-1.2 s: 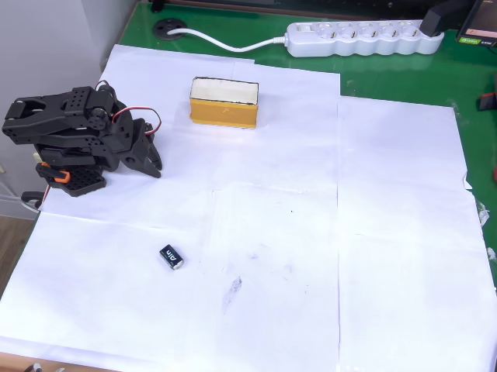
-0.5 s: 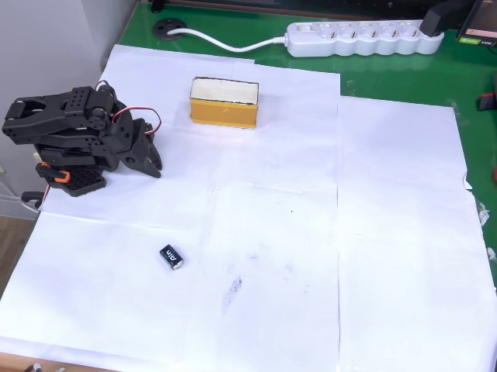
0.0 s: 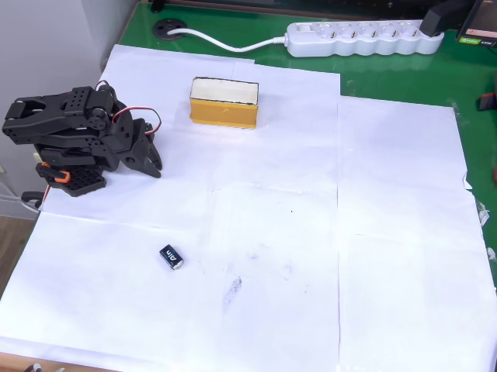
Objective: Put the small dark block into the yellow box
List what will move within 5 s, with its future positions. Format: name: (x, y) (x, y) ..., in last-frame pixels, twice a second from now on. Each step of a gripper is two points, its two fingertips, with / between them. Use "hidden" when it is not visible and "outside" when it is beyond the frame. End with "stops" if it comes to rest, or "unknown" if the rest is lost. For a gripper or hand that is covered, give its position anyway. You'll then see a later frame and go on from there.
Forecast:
small dark block: (172, 257) (172, 257) (172, 257) (172, 257) (172, 257) (172, 257) (172, 257) (172, 257) (172, 257) (177, 243) (190, 208)
black robot gripper: (160, 177)/(162, 170) (160, 178)/(162, 169) (152, 160)/(157, 150) (150, 171)/(157, 161) (152, 202)/(162, 191) (154, 233)/(167, 221) (155, 257)/(172, 243) (157, 269)/(177, 252) (161, 271)/(179, 253) (169, 258)/(185, 239) (184, 222)/(198, 205)

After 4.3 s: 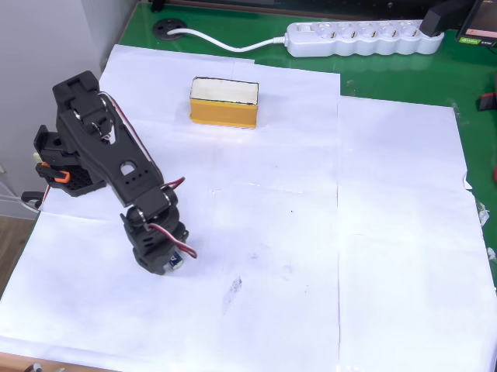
small dark block: (172, 257) (185, 222) (198, 187) (211, 152) (223, 61) (226, 67) (224, 88) hidden hidden hidden hidden
black robot gripper: (163, 272)/(180, 253) (178, 236)/(193, 219) (194, 200)/(206, 184) (209, 164)/(219, 149) (224, 73)/(228, 60) (230, 76)/(232, 64) (228, 92)/(228, 79) (229, 81)/(222, 54) (231, 70)/(216, 29) (215, 91)/(202, 53) (187, 133)/(182, 111)

